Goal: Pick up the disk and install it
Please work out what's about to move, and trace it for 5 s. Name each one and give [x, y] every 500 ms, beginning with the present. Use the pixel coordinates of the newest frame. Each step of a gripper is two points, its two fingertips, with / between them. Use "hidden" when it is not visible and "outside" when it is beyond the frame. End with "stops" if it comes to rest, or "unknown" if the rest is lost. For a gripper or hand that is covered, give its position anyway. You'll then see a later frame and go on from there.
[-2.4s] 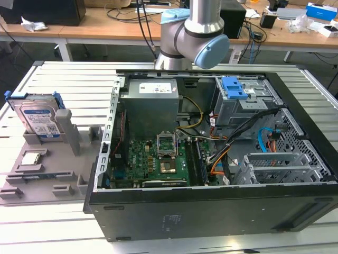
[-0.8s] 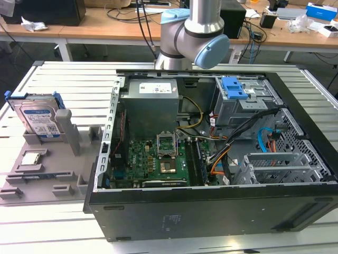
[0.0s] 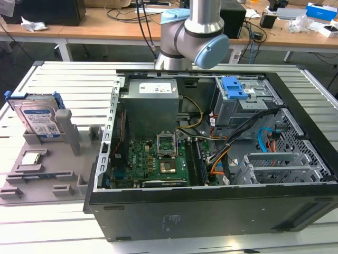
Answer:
black robot gripper: outside outside outside outside [0, 79]/[12, 68] [1, 82]/[13, 71] [2, 85]/[15, 73] [4, 87]/[16, 76] [6, 90]/[18, 78] [8, 92]/[20, 80] [9, 94]/[21, 82]

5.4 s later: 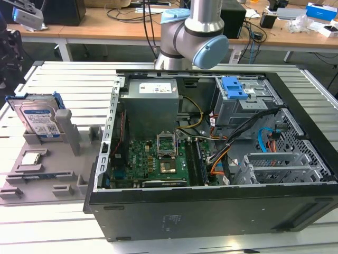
black robot gripper: [11, 95]/[22, 83] [14, 97]/[24, 85] [16, 100]/[25, 87] [19, 102]/[27, 89] [22, 104]/[29, 92] [24, 107]/[32, 94] [27, 109]/[34, 97] [29, 111]/[36, 99] [31, 113]/[37, 100] [32, 115]/[38, 102] [33, 116]/[39, 103]

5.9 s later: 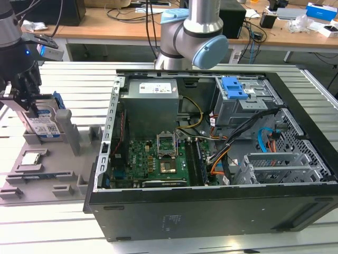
hard disk in blue caddy: [40, 117] [40, 117] [40, 116] [41, 116] [40, 115] [40, 114] [39, 111] [37, 108] [36, 105] [35, 101] [33, 98]
black robot gripper: [34, 117]/[39, 106] [35, 117]/[39, 107] [35, 117]/[38, 108] [35, 116]/[38, 109] [35, 115]/[37, 108] [34, 114]/[36, 107] [32, 111]/[35, 103] [31, 107]/[34, 100] [30, 104]/[33, 96] [28, 100]/[31, 93] [26, 96]/[29, 89]

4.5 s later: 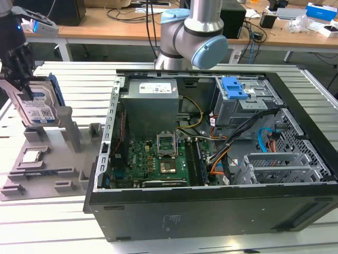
hard disk in blue caddy: [35, 101] [33, 98] [32, 95] [31, 93] [30, 91] [29, 89] [29, 88] [28, 87] [27, 85] [27, 83] [26, 81]
black robot gripper: [28, 100]/[31, 93] [26, 96]/[29, 89] [24, 94]/[27, 87] [23, 92]/[26, 84] [22, 90]/[25, 83] [21, 88]/[24, 81] [21, 87]/[24, 79] [20, 85]/[23, 78] [18, 83]/[22, 76] [17, 81]/[21, 74] [16, 79]/[20, 72]

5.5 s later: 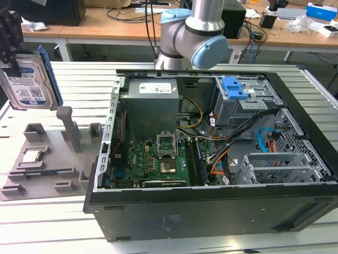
hard disk in blue caddy: [25, 79] [24, 76] [23, 73] [22, 70] [21, 68] [20, 65] [18, 62] [17, 59] [16, 57] [15, 55] [15, 54]
black robot gripper: [15, 77]/[19, 70] [14, 74]/[17, 67] [12, 71]/[16, 64] [10, 68]/[14, 61] [9, 66]/[13, 58] [7, 62]/[11, 55] [6, 59]/[10, 52] [4, 57]/[9, 49] [3, 55]/[8, 47] [2, 53]/[6, 45] [2, 51]/[6, 44]

